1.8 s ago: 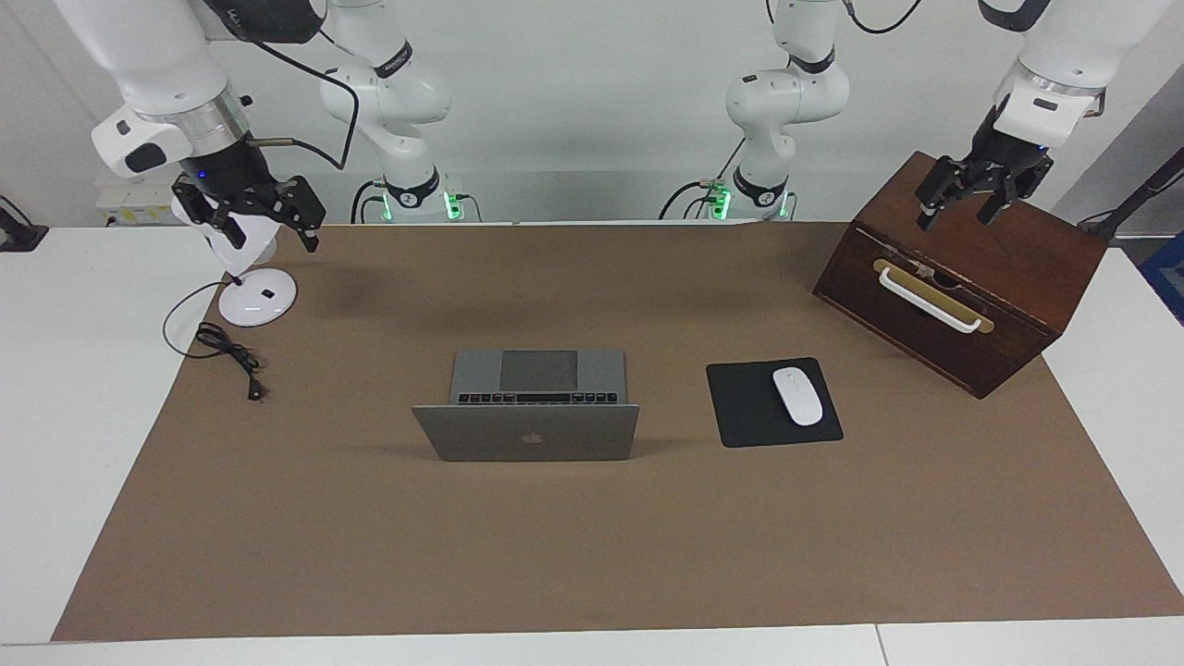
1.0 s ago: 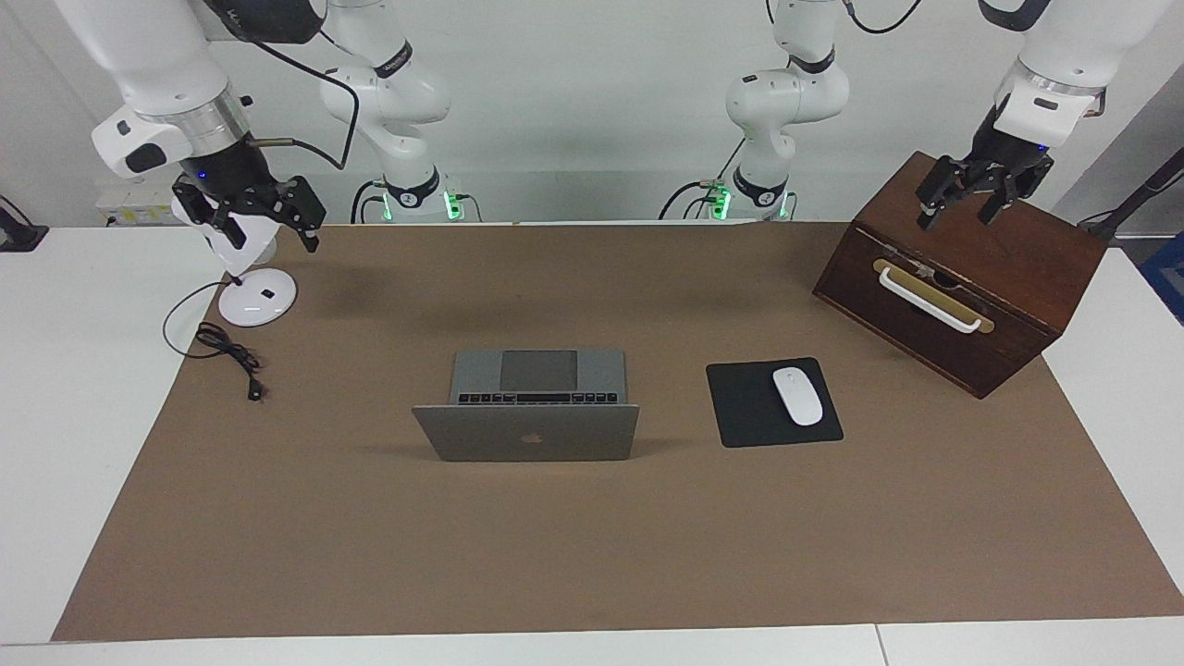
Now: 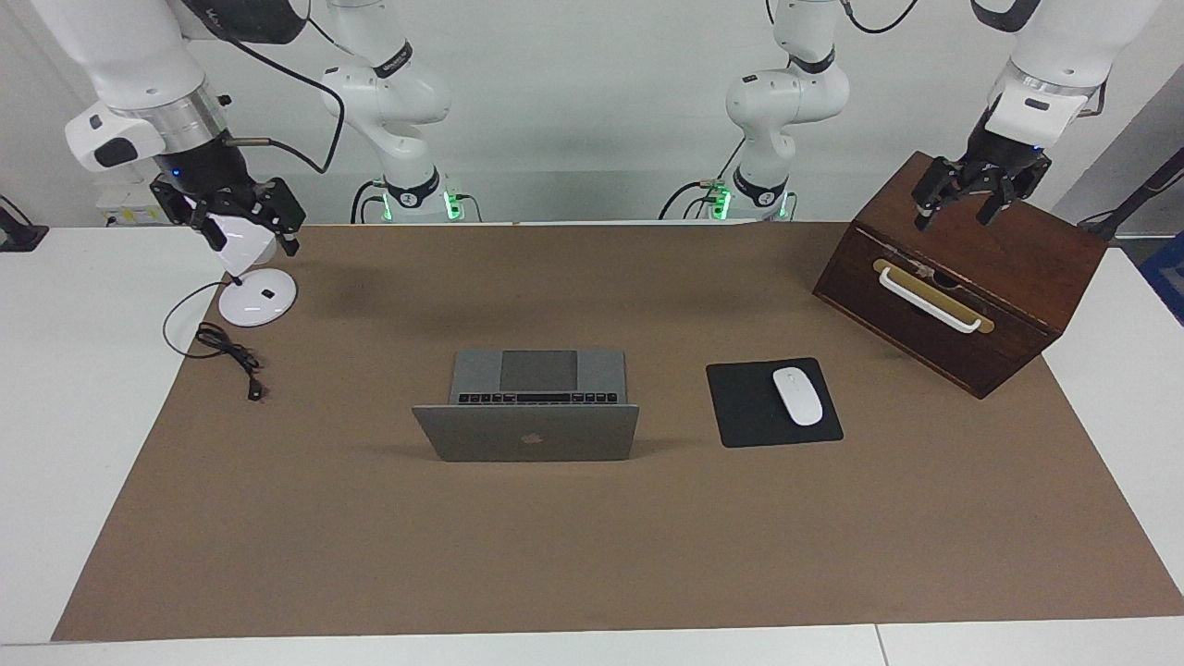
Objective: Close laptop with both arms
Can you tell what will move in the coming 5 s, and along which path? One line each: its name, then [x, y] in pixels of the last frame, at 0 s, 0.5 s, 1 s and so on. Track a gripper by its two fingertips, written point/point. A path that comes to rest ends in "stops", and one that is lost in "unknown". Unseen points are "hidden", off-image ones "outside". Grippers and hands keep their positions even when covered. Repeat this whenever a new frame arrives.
robot's left gripper: [925, 225]/[982, 219] [927, 227]/[978, 221] [955, 232]/[955, 232] [961, 247]/[962, 247] [913, 272]/[914, 272] [839, 284]/[839, 284] [757, 289]/[757, 289] [674, 298]/[675, 298] [633, 321]/[633, 322] [616, 329]/[616, 330] [606, 351]/[606, 351]
robot's right gripper: [224, 246]/[292, 251] [191, 271]/[263, 276] [227, 348]/[265, 346] [307, 372]/[308, 372] [372, 403]/[373, 403] [401, 402]/[402, 402] [484, 426]/[485, 426] [506, 449]/[506, 449] [509, 459]/[509, 459] [526, 453]/[527, 453] [522, 458]/[523, 458]

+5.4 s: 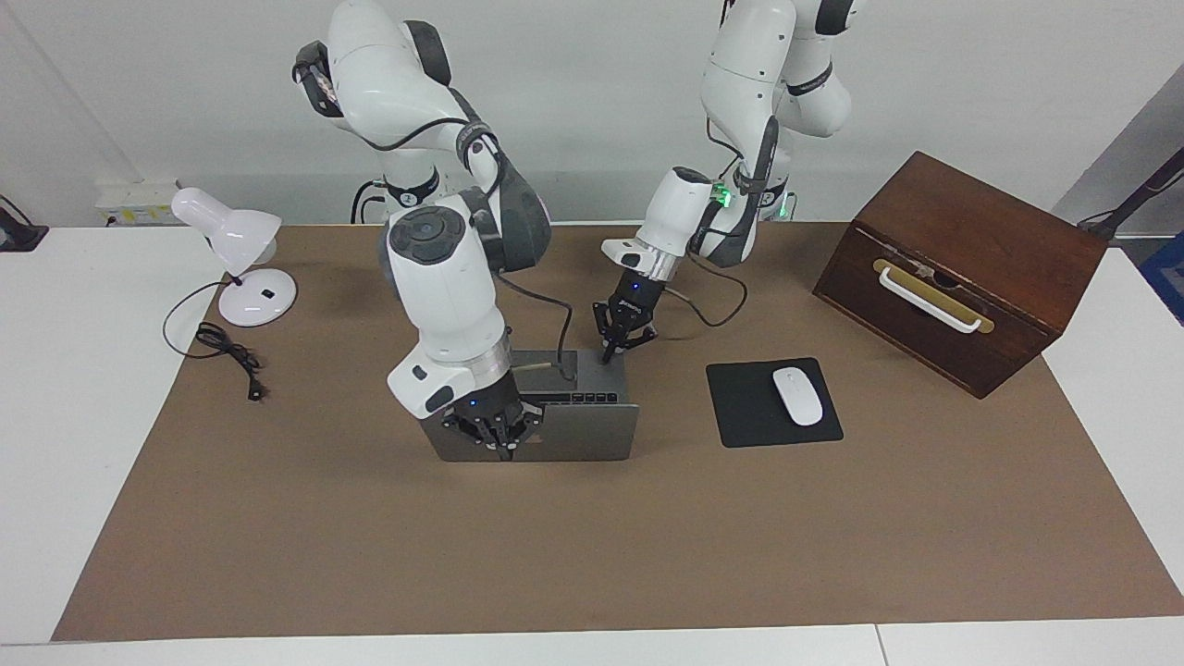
robot's right gripper: [506, 456]/[506, 456] [504, 423]/[505, 423] [501, 393]/[501, 393] [495, 364]/[496, 365] [497, 365]/[497, 365] [496, 366]/[496, 366] [499, 373]/[500, 373] [503, 376]/[504, 377] [504, 377]/[505, 377] [504, 376]/[505, 376] [482, 382]/[482, 382]

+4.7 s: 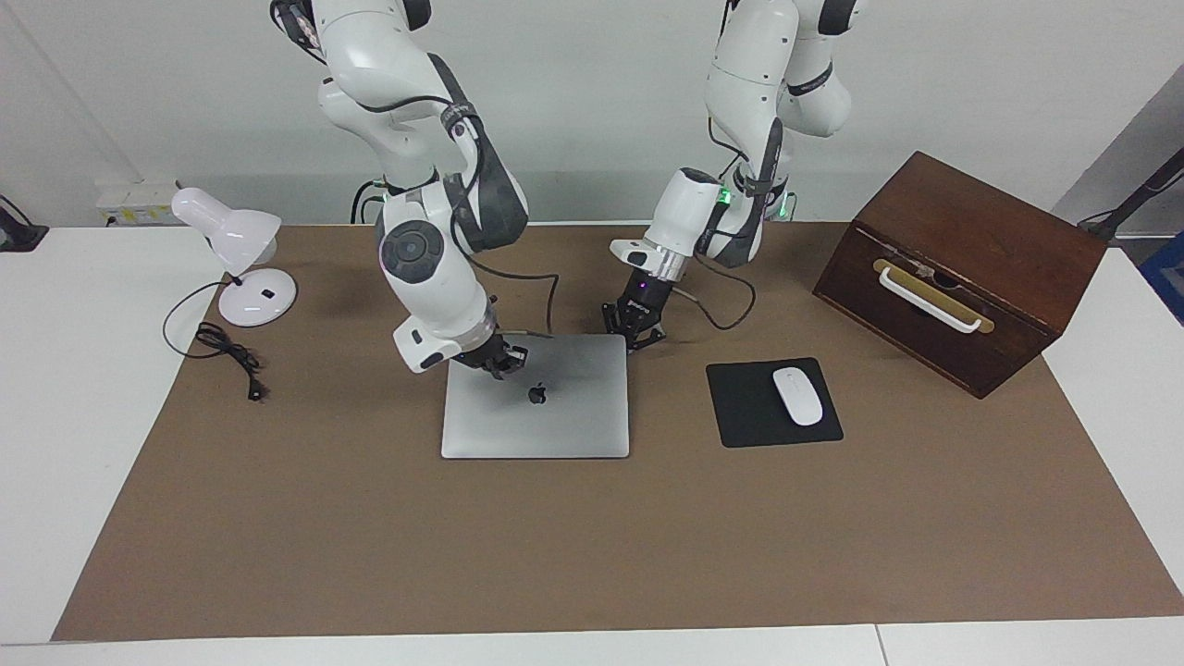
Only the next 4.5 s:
robot's left gripper: [615, 364]/[615, 365] [616, 364]/[616, 365] [632, 360]/[632, 360] [656, 334]/[657, 334] [699, 312]/[700, 312] [778, 271]/[793, 275] [837, 250]/[896, 256] [903, 228]/[963, 228] [907, 216]/[969, 217] [893, 229]/[953, 228]
robot's right gripper: [499, 376]/[500, 376] [443, 398]/[444, 398] [317, 374]/[349, 373] [262, 299]/[334, 299] [221, 246]/[301, 243] [232, 214]/[306, 212] [245, 208]/[317, 208] [250, 211]/[322, 211] [245, 233]/[314, 234] [241, 235]/[310, 236]

